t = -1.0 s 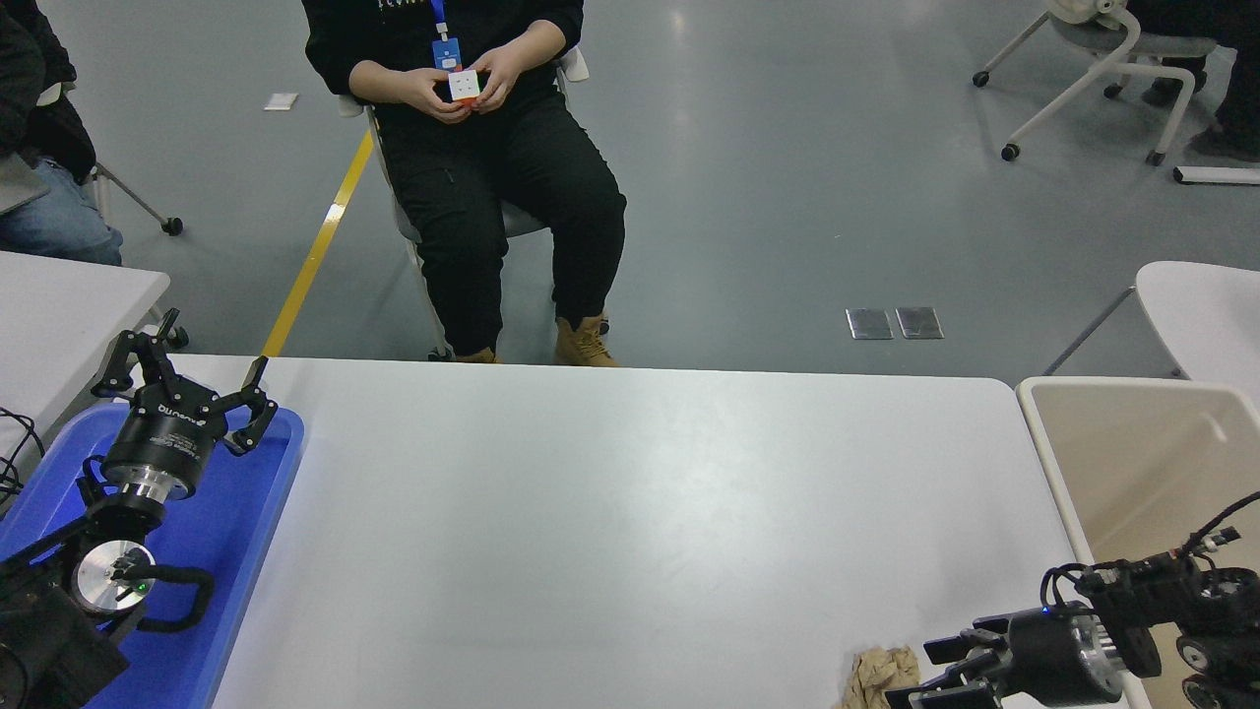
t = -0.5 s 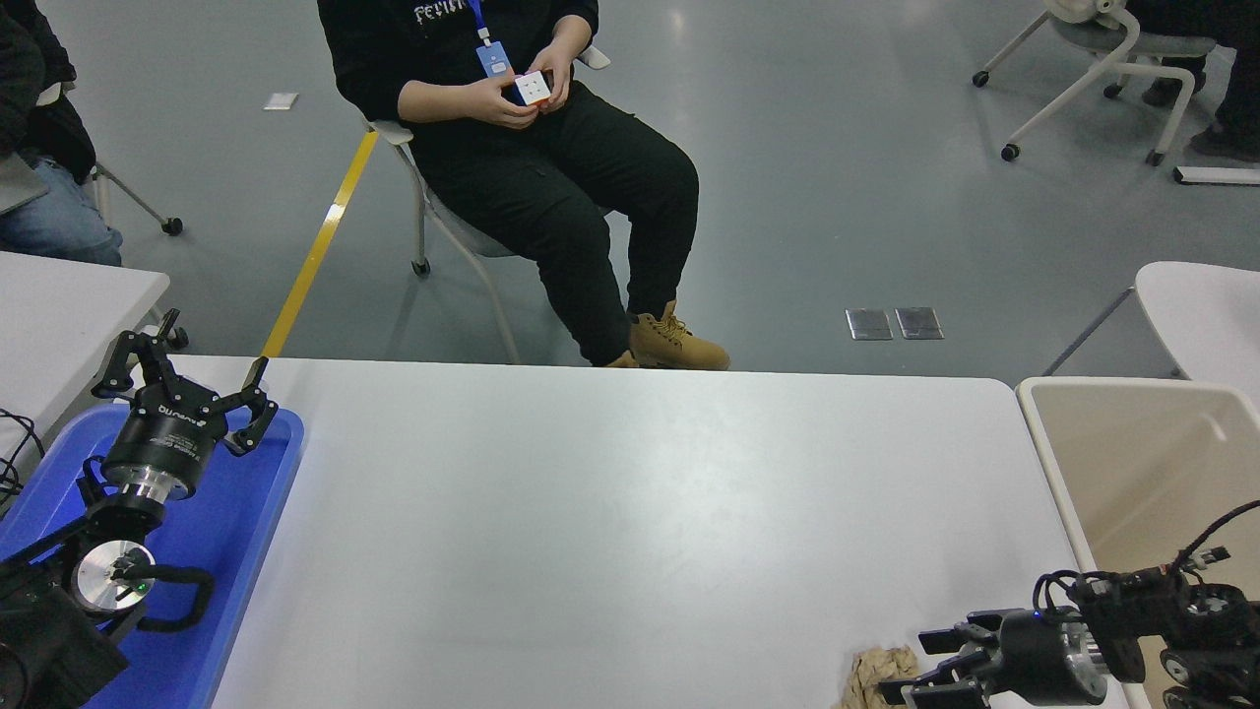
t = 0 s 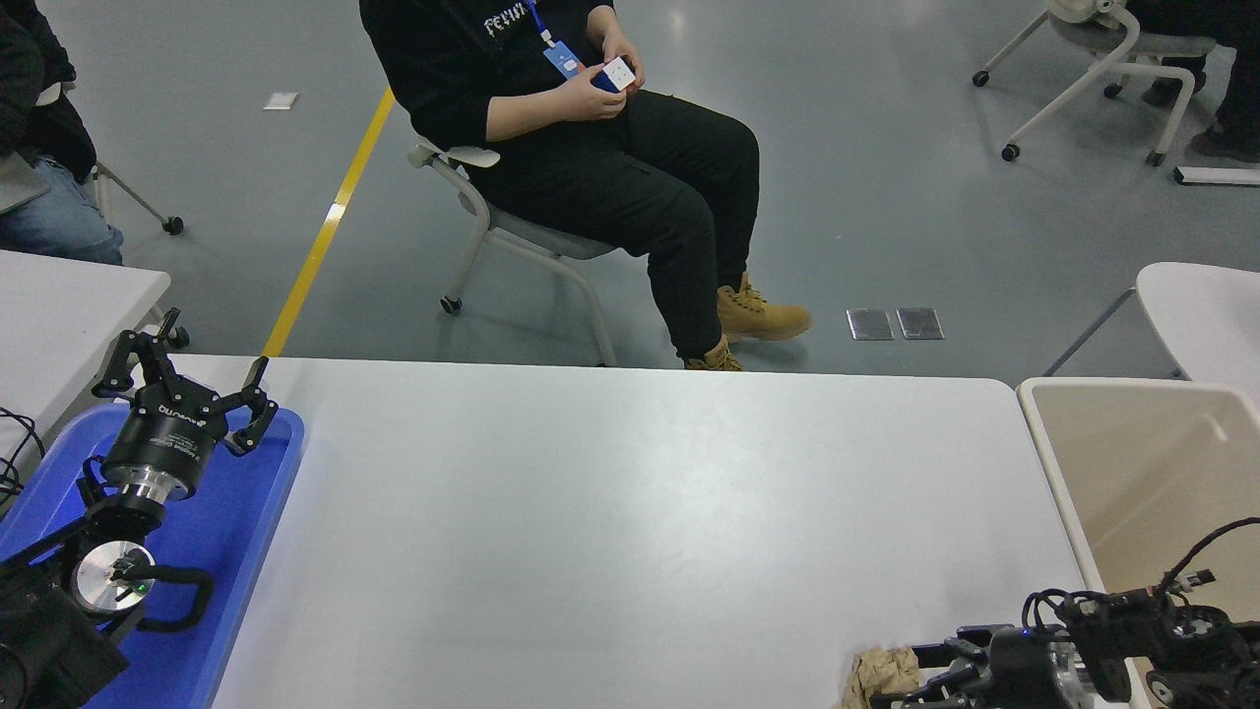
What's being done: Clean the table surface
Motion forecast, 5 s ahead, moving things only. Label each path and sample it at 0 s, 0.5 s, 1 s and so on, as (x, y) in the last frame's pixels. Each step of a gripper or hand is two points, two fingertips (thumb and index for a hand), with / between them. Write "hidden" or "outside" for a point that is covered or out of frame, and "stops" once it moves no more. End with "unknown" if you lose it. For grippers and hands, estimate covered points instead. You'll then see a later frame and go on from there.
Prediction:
crumpled brown paper: (878, 685) (875, 673) (865, 648) (835, 537) (825, 395) (925, 191) (1110, 169) (1247, 231) hidden (1256, 488) (1211, 538)
small puzzle cube: (614, 77) (685, 90) (763, 107) (868, 144) (960, 179) (1045, 238) (1104, 265) (1155, 287) (1168, 308) (1161, 306) (1117, 320)
grey office chair: (547, 207) (588, 214) (636, 223) (717, 235) (790, 247) (851, 259) (871, 264) (883, 266) (884, 266) (886, 242) (886, 212)
left hand: (602, 67)/(626, 93) (675, 80)/(699, 106) (754, 95)/(779, 122) (860, 129)/(884, 158) (957, 163)/(981, 191) (1060, 229)/(1070, 257) (1126, 268)/(1133, 285) (1178, 297)/(1188, 309) (1185, 316)/(1198, 328) (1182, 314)/(1188, 328) (1140, 325)/(1129, 352)
right hand: (612, 57)/(634, 85) (678, 70)/(704, 94) (752, 86)/(781, 109) (856, 121)/(884, 142) (951, 155)/(981, 175) outside outside (1158, 276)/(1182, 269) outside (1152, 293)/(1171, 311) (1120, 303)/(1145, 341)
robot's right gripper: outside/(903, 668) (874, 691)/(874, 691) (866, 654)/(866, 654) (837, 557)/(837, 557) (818, 415)/(818, 415) (879, 226)/(879, 226) (1123, 103)/(1123, 103) outside outside outside (1233, 528)/(1233, 528)

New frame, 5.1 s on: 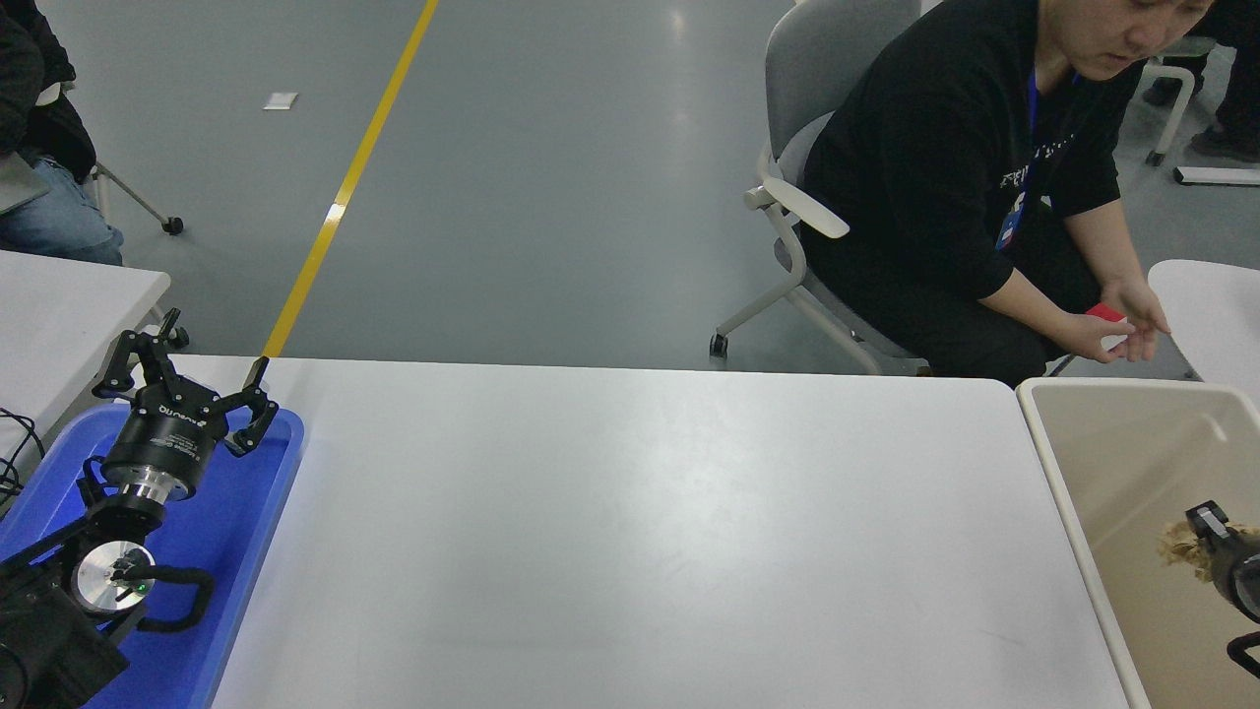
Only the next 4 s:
small puzzle cube: (1108, 323) (1032, 354) (997, 330) (979, 308) stops
grey office chair: (886, 207) (905, 197) (929, 197) (950, 197) stops
left hand: (1132, 327)/(1118, 356) (1043, 348)/(1037, 372) (1005, 317)/(996, 346) (984, 296)/(976, 325) (980, 285)/(976, 316) stops
right hand: (1114, 305)/(1140, 347) (1048, 344)/(1045, 372) (1015, 315)/(1002, 349) (995, 294)/(985, 327) stops
robot's right gripper: (1222, 535)/(1222, 535) (1192, 509)/(1244, 575) (1194, 489)/(1248, 558) (1247, 362)/outside outside outside (1251, 112)/(1169, 189) (1161, 204)/(1087, 266) (1102, 271)/(1037, 327)

